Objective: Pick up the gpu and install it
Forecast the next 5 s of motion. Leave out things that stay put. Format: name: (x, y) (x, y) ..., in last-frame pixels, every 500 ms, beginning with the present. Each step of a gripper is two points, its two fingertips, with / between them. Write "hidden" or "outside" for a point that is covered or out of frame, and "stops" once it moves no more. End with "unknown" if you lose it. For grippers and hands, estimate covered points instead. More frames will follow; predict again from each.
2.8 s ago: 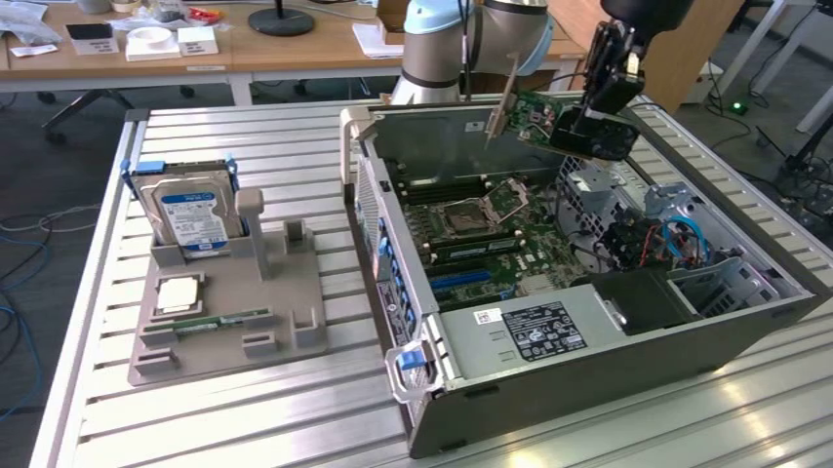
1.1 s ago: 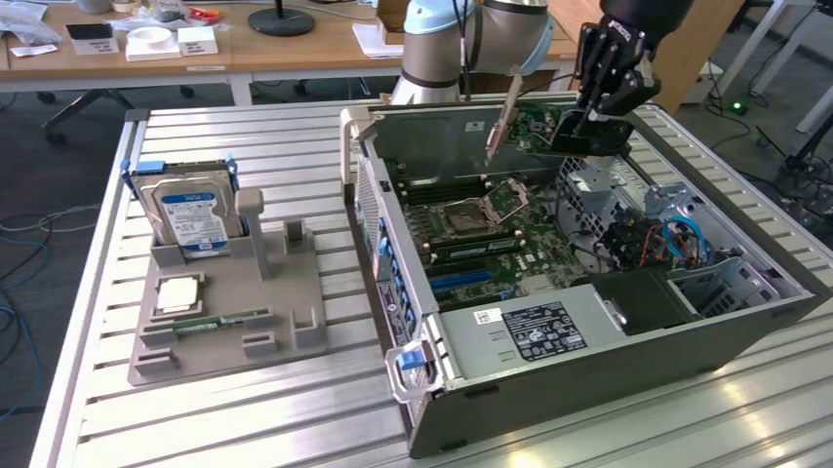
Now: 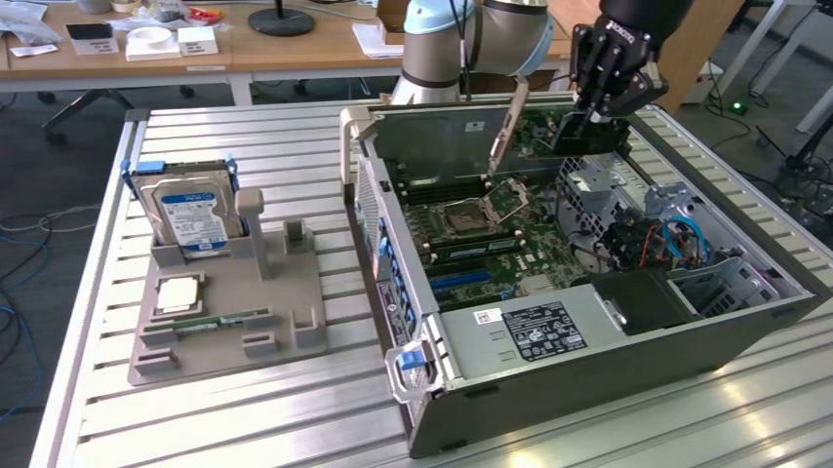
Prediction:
graphics card with black fan: (565, 131) (564, 134) (563, 136) (562, 139) (561, 141) (559, 143) (557, 146) (554, 149) (552, 153) (549, 157) (546, 161)
gripper: (576, 127)/(583, 135) (576, 127)/(583, 135) (575, 129)/(583, 138) (573, 132)/(581, 141) (570, 137)/(577, 146) (566, 140)/(573, 149) (566, 140)/(573, 149) (565, 142)/(572, 151) (560, 151)/(566, 160) stops

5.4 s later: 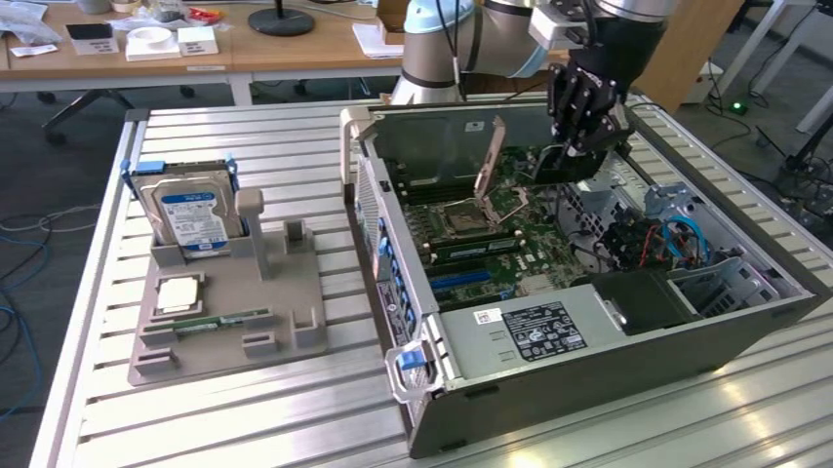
graphics card with black fan: (544, 164) (543, 166) (541, 167) (540, 169) (538, 171) (536, 174) (534, 177) (532, 180) (531, 181) (530, 183) (527, 187)
gripper: (555, 158)/(562, 167) (553, 163)/(559, 172) (552, 163)/(559, 172) (552, 164)/(559, 172) (551, 165)/(558, 174) (549, 168)/(555, 177) (547, 171)/(553, 180) (544, 174)/(550, 183) (544, 174)/(550, 183) (542, 176)/(548, 185) (542, 181)/(548, 190)

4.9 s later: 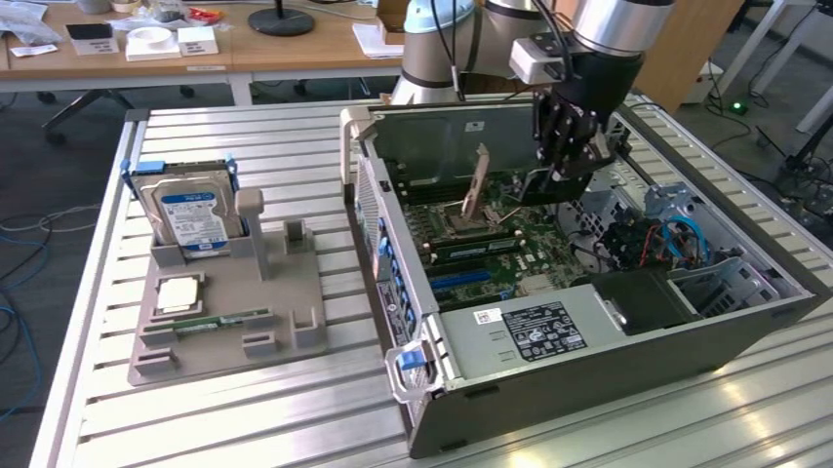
graphics card with black fan: (528, 186) (524, 192) (520, 196) (518, 198) (517, 200) (515, 202) (514, 204) (513, 206) stops
gripper: (542, 180)/(548, 189) (538, 185)/(544, 194) (533, 190)/(539, 199) (531, 194)/(536, 203) (530, 195)/(536, 204) (529, 197)/(535, 207) (528, 197)/(534, 207) (526, 201)/(532, 210) stops

